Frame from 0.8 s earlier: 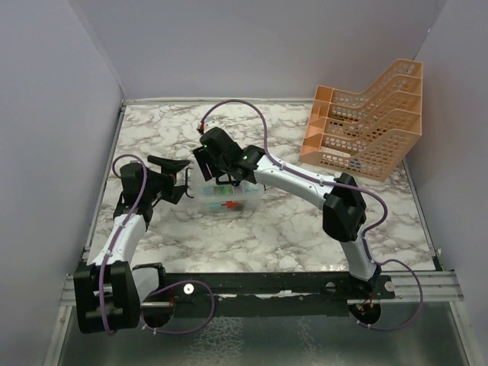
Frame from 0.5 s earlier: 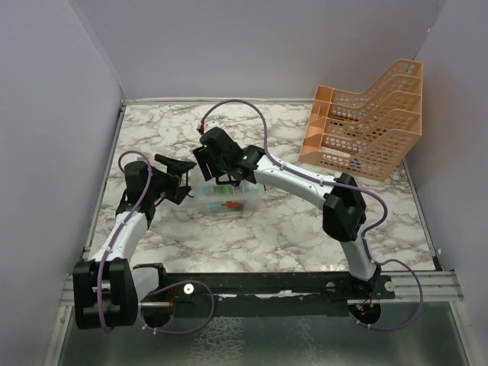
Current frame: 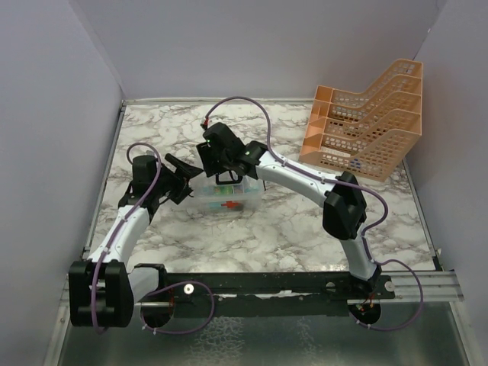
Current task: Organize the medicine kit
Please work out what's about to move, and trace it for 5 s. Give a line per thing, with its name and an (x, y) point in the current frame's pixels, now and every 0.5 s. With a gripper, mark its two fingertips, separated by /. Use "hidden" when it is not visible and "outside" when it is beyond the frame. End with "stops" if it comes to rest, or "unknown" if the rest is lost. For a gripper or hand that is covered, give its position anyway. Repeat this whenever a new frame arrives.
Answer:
robot's left gripper: (193, 187)/(202, 170) (195, 187)/(201, 179) (194, 187)/(202, 180) (191, 186)/(200, 180) (192, 187)/(200, 182) (191, 185)/(198, 182) (191, 185)/(197, 182) (191, 184)/(197, 181) (193, 182)/(194, 181) (185, 185)/(196, 180) (163, 159)/(191, 154)
robot's right gripper: (205, 170)/(218, 164) (204, 169)/(215, 165) (204, 169)/(215, 165) (203, 170)/(215, 165) (202, 170)/(214, 165) (200, 171)/(214, 164) (199, 171)/(213, 164) (199, 170)/(213, 164) (198, 170)/(212, 164) (199, 169)/(213, 163) (239, 153)/(259, 148)

